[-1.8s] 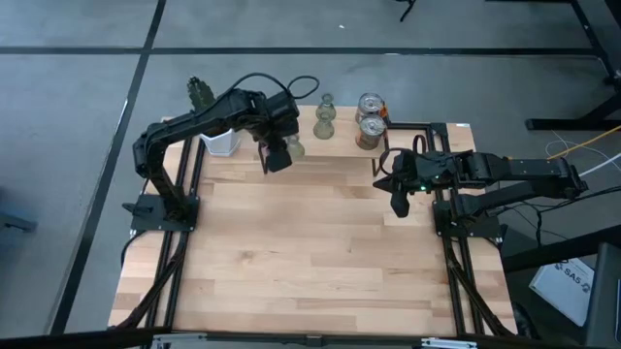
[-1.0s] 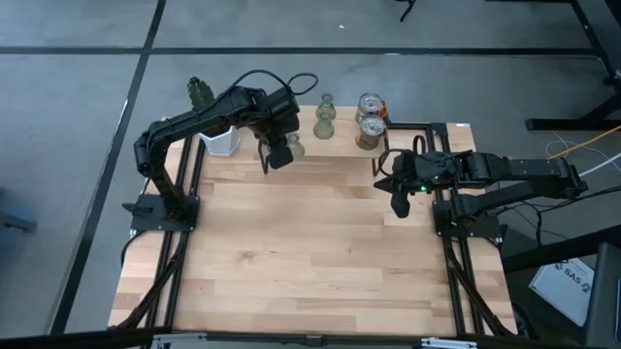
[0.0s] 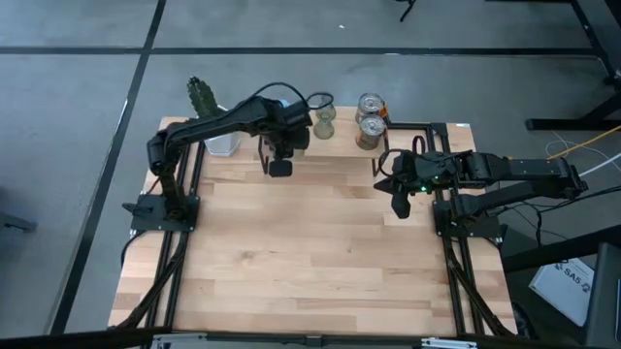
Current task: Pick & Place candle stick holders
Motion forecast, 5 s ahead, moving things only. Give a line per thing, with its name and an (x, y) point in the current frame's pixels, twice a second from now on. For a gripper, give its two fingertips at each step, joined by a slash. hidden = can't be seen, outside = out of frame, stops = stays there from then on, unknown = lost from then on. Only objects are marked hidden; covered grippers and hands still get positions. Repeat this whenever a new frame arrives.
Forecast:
green glass candlestick holder: (294, 146) (296, 144) (297, 142) (296, 140) (297, 140) (302, 142) (311, 142) stops
robot's left gripper: (290, 155)/(290, 155) (296, 147)/(296, 147) (298, 143)/(298, 143) (283, 134)/(283, 134) (284, 128)/(284, 128) (293, 133)/(293, 133) (304, 133)/(304, 133) (302, 133)/(302, 133) (303, 137)/(303, 137) (305, 139)/(305, 139) (309, 139)/(309, 139)

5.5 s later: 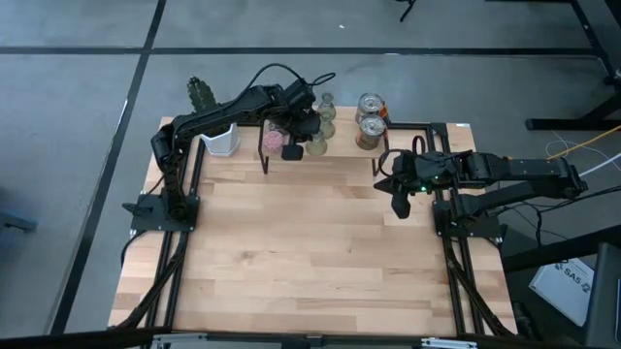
robot's left gripper: (312, 140)/(312, 140) (315, 138)/(315, 139) (316, 141)/(316, 141) (319, 138)/(319, 138) (319, 138)/(319, 138) (314, 140)/(314, 140) (311, 129)/(311, 129) (321, 125)/(321, 125) (335, 123)/(335, 123) (339, 139)/(339, 139) (328, 139)/(328, 139)
robot's right gripper: (374, 186)/(375, 186) (374, 186)/(375, 186) (374, 187)/(375, 186) (374, 187)/(375, 186) (374, 187)/(375, 186) (375, 187)/(375, 186) (374, 187)/(375, 186) (375, 187)/(375, 186) (374, 188)/(375, 187) (376, 205)/(376, 204) (375, 172)/(375, 172)

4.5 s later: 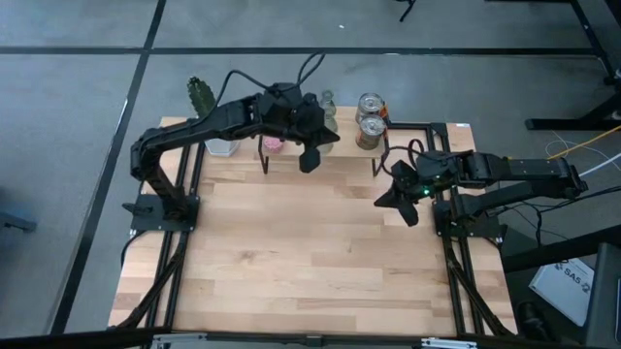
robot's left gripper: (339, 139)/(339, 139) (328, 139)/(328, 139) (291, 113)/(291, 113) (294, 135)/(294, 135) (261, 140)/(261, 140) (253, 155)/(253, 155) (252, 167)/(252, 167) (252, 170)/(252, 170) stops
robot's right gripper: (376, 205)/(376, 204) (375, 172)/(375, 172) (399, 141)/(399, 141) (401, 149)/(401, 149) (414, 156)/(414, 156) (405, 169)/(405, 169) (396, 183)/(396, 183) (393, 191)/(393, 191) (391, 194)/(391, 194) (391, 188)/(391, 188) (391, 188)/(391, 188)

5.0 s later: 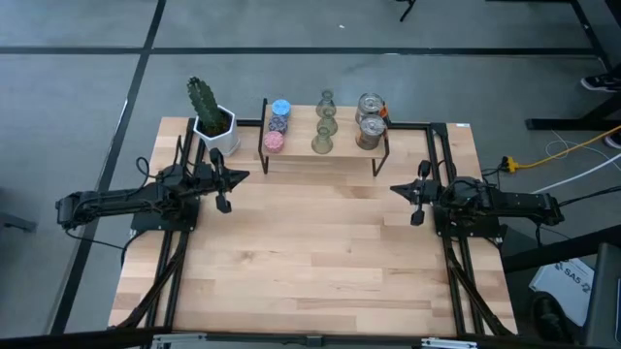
robot's left gripper: (251, 173)/(251, 173) (250, 176)/(250, 176) (245, 183)/(245, 183) (247, 197)/(247, 197) stops
robot's right gripper: (391, 188)/(391, 188) (391, 188)/(391, 188) (391, 188)/(391, 188) (391, 188)/(391, 188) (391, 188)/(391, 188) (391, 188)/(391, 188) (391, 188)/(391, 188) (391, 188)/(391, 188) (390, 201)/(390, 201) stops

